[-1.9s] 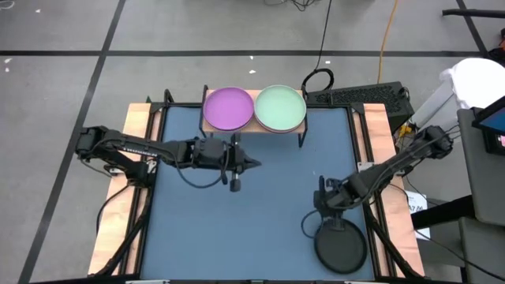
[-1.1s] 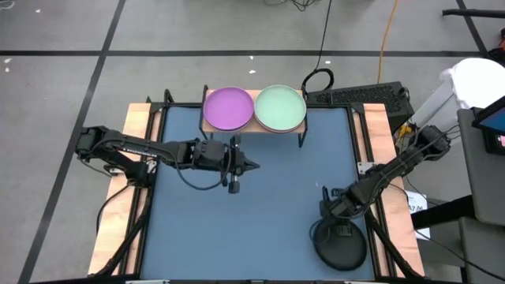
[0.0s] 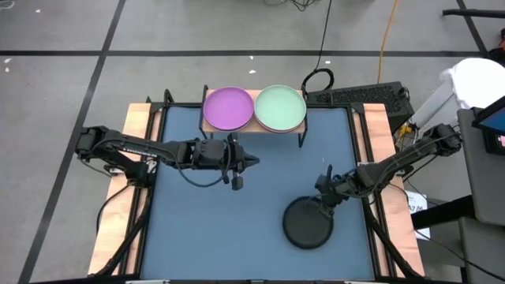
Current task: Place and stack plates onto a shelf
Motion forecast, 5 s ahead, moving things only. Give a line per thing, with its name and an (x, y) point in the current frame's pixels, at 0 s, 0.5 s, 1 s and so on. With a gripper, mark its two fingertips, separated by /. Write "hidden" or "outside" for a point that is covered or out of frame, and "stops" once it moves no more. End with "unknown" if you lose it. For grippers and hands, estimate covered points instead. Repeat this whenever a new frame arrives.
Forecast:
black plate: (308, 222) (300, 198) (292, 173) (285, 153) (284, 152) (284, 152) (284, 151) (283, 150) (271, 151) (242, 117) (230, 96)
robot's left gripper: (259, 160)/(259, 162) (254, 147)/(258, 152) (255, 153)/(258, 159) (253, 157)/(256, 164) (249, 146)/(258, 158) (255, 149)/(263, 162) (258, 149)/(264, 156) (259, 148)/(260, 149) (249, 137)/(250, 138) (218, 105)/(219, 105) (200, 80)/(200, 80)
robot's right gripper: (321, 205)/(321, 205) (306, 169)/(306, 169) (307, 151)/(307, 151) (309, 143)/(309, 143) (308, 142)/(308, 142) (308, 142)/(308, 142) (308, 142)/(308, 142) (310, 140)/(310, 140) (304, 146)/(312, 138) (303, 154)/(310, 143) (301, 160)/(305, 150)

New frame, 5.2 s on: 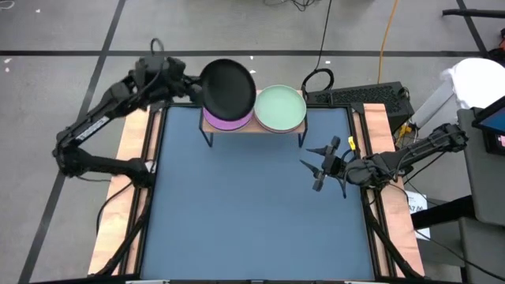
black plate: (227, 90) (228, 94) (226, 101) (227, 102) (229, 103) (228, 107) stops
robot's left gripper: (202, 78)/(203, 78) (208, 81)/(209, 82) (204, 91)/(205, 91) (208, 90)/(209, 90) (208, 89)/(209, 89) (206, 88)/(209, 89) (214, 96)/(217, 98) (238, 114)/(240, 118) (234, 152)/(234, 154) (217, 166)/(217, 166) (212, 174)/(212, 175)
robot's right gripper: (301, 160)/(305, 150) (301, 160)/(305, 150) (301, 160)/(305, 150) (301, 160)/(305, 150) (301, 160)/(305, 150) (301, 160)/(305, 150) (300, 163)/(303, 153) (298, 171)/(299, 166) (298, 171)/(298, 171) (302, 179)/(302, 179) (308, 181)/(308, 181)

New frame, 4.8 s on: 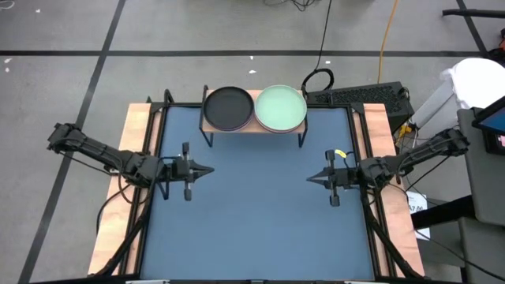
robot's left gripper: (215, 170)/(215, 170) (205, 174)/(205, 174) (200, 178)/(200, 178) (197, 182)/(197, 182) (196, 180)/(196, 180) (194, 179)/(194, 179) (196, 172)/(196, 172) stops
robot's right gripper: (306, 180)/(306, 180) (309, 187)/(309, 187) (309, 188)/(309, 188) (309, 189)/(309, 189) (309, 188)/(309, 188) (313, 187)/(313, 187) (315, 183)/(315, 183) (317, 182)/(317, 182) (317, 180)/(317, 180) (317, 177)/(317, 177) (315, 173)/(315, 173)

